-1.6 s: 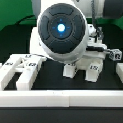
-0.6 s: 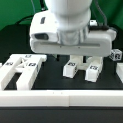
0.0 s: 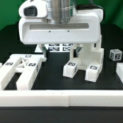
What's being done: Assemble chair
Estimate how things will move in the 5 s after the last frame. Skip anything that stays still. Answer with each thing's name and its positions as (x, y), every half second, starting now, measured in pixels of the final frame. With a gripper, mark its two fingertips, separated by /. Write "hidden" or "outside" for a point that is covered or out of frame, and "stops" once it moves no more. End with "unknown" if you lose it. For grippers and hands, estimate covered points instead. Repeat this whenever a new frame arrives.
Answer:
white chair back: (22, 70) (22, 70) (22, 70) (22, 70) (22, 70) (22, 70) (22, 70) (23, 68) (24, 60) (25, 45) (29, 44)
gripper: (49, 57)/(73, 57) (25, 62)/(49, 63) (23, 65)/(47, 65) (15, 73)/(39, 74) (16, 76)/(40, 77) (17, 80)/(41, 81) (21, 81)/(38, 82) (26, 81)/(36, 81) (26, 70)/(37, 70) (28, 56)/(39, 56) (30, 52)/(41, 52)

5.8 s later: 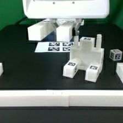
white chair back: (57, 27) (61, 27) (71, 25) (81, 23) (87, 23) (89, 26) (90, 29) (89, 31) (88, 35) (87, 42) (87, 42)
white chair seat with legs: (85, 59) (85, 59) (85, 59) (85, 59) (85, 59) (85, 59) (85, 59) (85, 59) (84, 59) (82, 59) (82, 59)
gripper: (61, 35)/(72, 35) (59, 35)/(69, 36) (81, 29)/(91, 30) (84, 30)/(94, 31) (89, 30)/(100, 31) (94, 34)/(104, 35) (93, 35)/(103, 36) (92, 38)/(103, 39) (91, 44)/(101, 45) (90, 51)/(100, 52) (89, 51)/(100, 52)

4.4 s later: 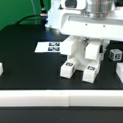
white chair back: (87, 42) (87, 42) (88, 41) (89, 41) (91, 40) (91, 40) (91, 40) (91, 40) (90, 40) (87, 41) (87, 41)
white chair seat with legs: (82, 59) (82, 59) (83, 57) (84, 56) (86, 53) (86, 52) (86, 52) (86, 52) (85, 53) (84, 57) (83, 58)
white tagged cube nut: (116, 55) (116, 55) (116, 55) (117, 56) (119, 57) stops
gripper: (90, 50)/(100, 51) (89, 51)/(100, 52) (84, 50)/(105, 53) (83, 49)/(106, 52) (84, 36)/(107, 38) (86, 34)/(110, 36) (86, 24)/(109, 26) (84, 24)/(106, 25) (76, 29)/(97, 30) (69, 36)/(92, 37) (73, 31)/(96, 32)

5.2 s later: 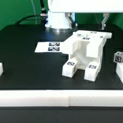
white chair back: (87, 42) (87, 42) (87, 42) (87, 42) (87, 42) (87, 42) (87, 42) (84, 45) (77, 51) (76, 53) (76, 53)
white chair seat with legs: (83, 58) (83, 58) (83, 58) (83, 58) (83, 58) (83, 58) (83, 59) (81, 62) (76, 70) (74, 72) (74, 72)
gripper: (75, 28)/(98, 29) (86, 23)/(108, 23) (89, 24)/(111, 24) (98, 26)/(118, 26) (105, 27)/outside (108, 31)/outside (108, 33)/outside (98, 36)/(116, 37) (89, 38)/(109, 38) (90, 37)/(111, 37) (97, 37)/(118, 39)

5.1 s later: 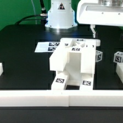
white tagged cube nut: (120, 57) (120, 57) (120, 57) (120, 57) (120, 57) (120, 57) (119, 57) (119, 56) (117, 45) (113, 35) (107, 31)
gripper: (100, 38)/(121, 40) (100, 39)/(122, 41) (107, 35)/outside (110, 41)/outside (111, 47)/outside (111, 54)/outside (115, 58)/outside (115, 58)/outside (111, 39)/(120, 40) (110, 38)/(119, 39) (99, 31)/(109, 32)

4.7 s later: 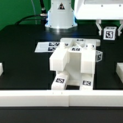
white tagged cube nut: (110, 33) (104, 29) (97, 28) (95, 32) (93, 35) (91, 37) (90, 40) (90, 41) stops
gripper: (107, 37)/(116, 37) (99, 32)/(109, 32) (91, 31)/(103, 31) (90, 35)/(101, 35) (86, 38)/(98, 38) (85, 39)/(96, 40) (84, 43)/(95, 43) (83, 44)/(94, 44) stops

